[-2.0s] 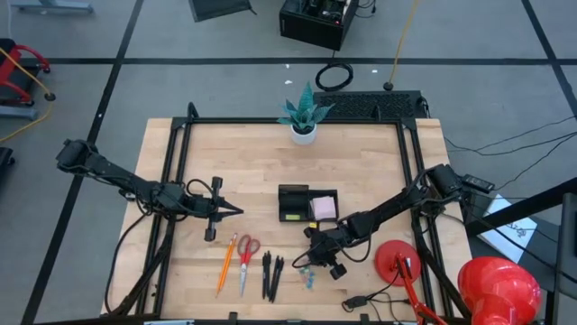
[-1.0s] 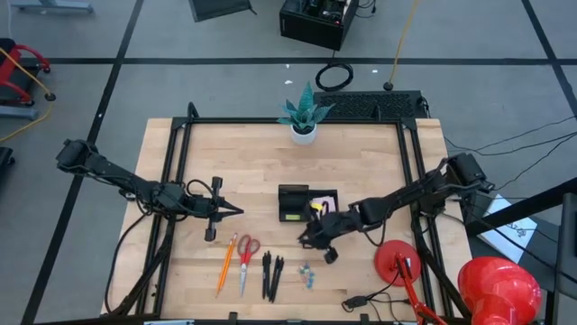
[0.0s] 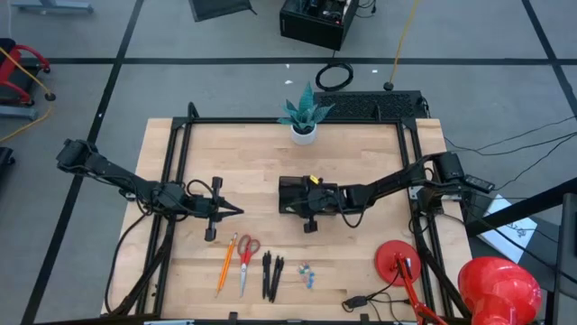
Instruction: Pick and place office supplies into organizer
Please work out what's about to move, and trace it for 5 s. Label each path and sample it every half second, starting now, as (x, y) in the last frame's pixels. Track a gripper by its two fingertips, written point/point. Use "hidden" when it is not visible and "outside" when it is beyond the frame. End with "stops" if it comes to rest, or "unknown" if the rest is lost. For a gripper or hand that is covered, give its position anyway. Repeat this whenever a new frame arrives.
robot's left gripper: (244, 212)/(243, 213) (244, 212)/(243, 213) (244, 212)/(243, 213) (244, 212)/(243, 213) (248, 212)/(248, 213) (285, 232)/(285, 234) (297, 262)/(296, 265) (311, 266)/(308, 279) (306, 258)/(303, 270) (303, 259)/(300, 270) (301, 260)/(298, 272)
robot's right gripper: (289, 205)/(289, 202) (289, 208)/(289, 201) (304, 236)/(304, 235) (335, 211)/(335, 211) (346, 193)/(346, 193) (345, 181)/(345, 181) (346, 184)/(346, 184) stops

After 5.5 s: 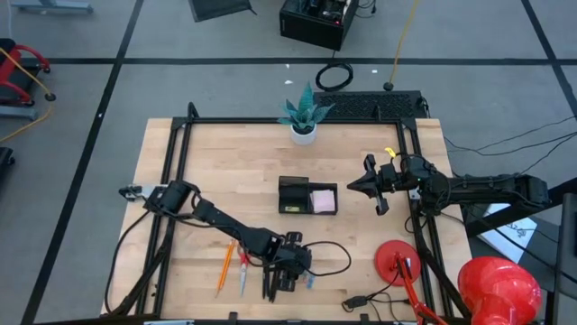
robot's left gripper: (303, 260)/(301, 272) (303, 261)/(302, 267) (305, 266)/(305, 266) (303, 264)/(303, 264) (306, 259)/(306, 260) (314, 259)/(312, 268) (315, 258)/(311, 270) (314, 257)/(310, 268) (310, 254)/(307, 265) (309, 253)/(307, 260) (310, 255)/(308, 259)

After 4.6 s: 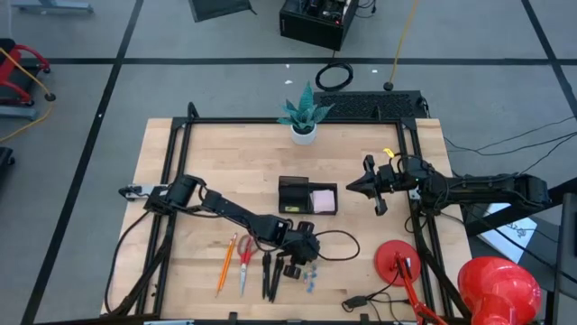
robot's left gripper: (309, 254)/(307, 259) (311, 254)/(309, 258) (310, 231)/(308, 235) (299, 201)/(299, 206) (291, 198)/(292, 202) (290, 200)/(291, 204) (295, 199)/(295, 208) (306, 232)/(305, 241) (310, 262)/(308, 272) (297, 254)/(296, 260) (279, 245)/(279, 245)

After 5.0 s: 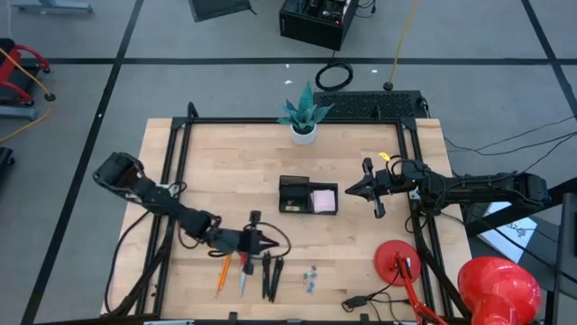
robot's right gripper: (345, 192)/(345, 192) (350, 223)/(350, 223) (341, 254)/(336, 244) (325, 265)/(318, 254) (320, 272)/(312, 262) (317, 273)/(310, 263) (315, 270)/(309, 262) (313, 267)/(311, 265) (305, 249)/(304, 245) (300, 229)/(299, 225) (294, 207)/(294, 204)

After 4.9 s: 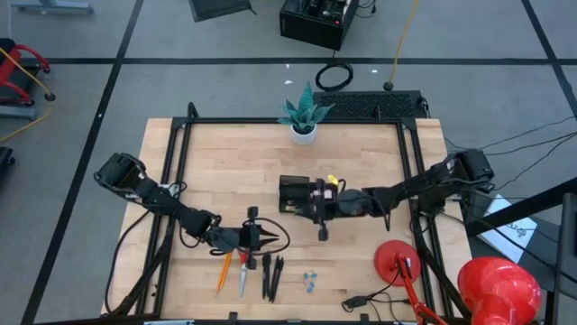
robot's left gripper: (279, 237)/(279, 239) (279, 237)/(279, 239) (278, 237)/(278, 239) (278, 237)/(278, 239) (278, 237)/(278, 239) (278, 237)/(278, 239) (286, 259)/(285, 261) (292, 271)/(291, 273) (294, 273)/(294, 273) (307, 284)/(305, 291) (309, 262)/(309, 276)
robot's right gripper: (294, 212)/(294, 208) (292, 203)/(292, 200) (291, 204)/(291, 201) (291, 207)/(291, 199) (295, 211)/(295, 203) (322, 249)/(321, 248) (322, 243)/(322, 243) (332, 244)/(332, 244) (348, 222)/(348, 222) stops

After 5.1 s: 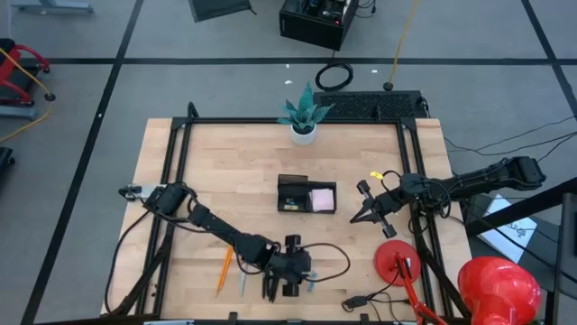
robot's left gripper: (309, 263)/(308, 276) (306, 267)/(305, 280) (304, 263)/(304, 275) (304, 265)/(304, 277) (302, 267)/(302, 273) (304, 268)/(304, 269) (310, 266)/(309, 268) (304, 235)/(304, 236) (294, 198)/(294, 200) (289, 198)/(289, 199) (287, 200)/(287, 201)

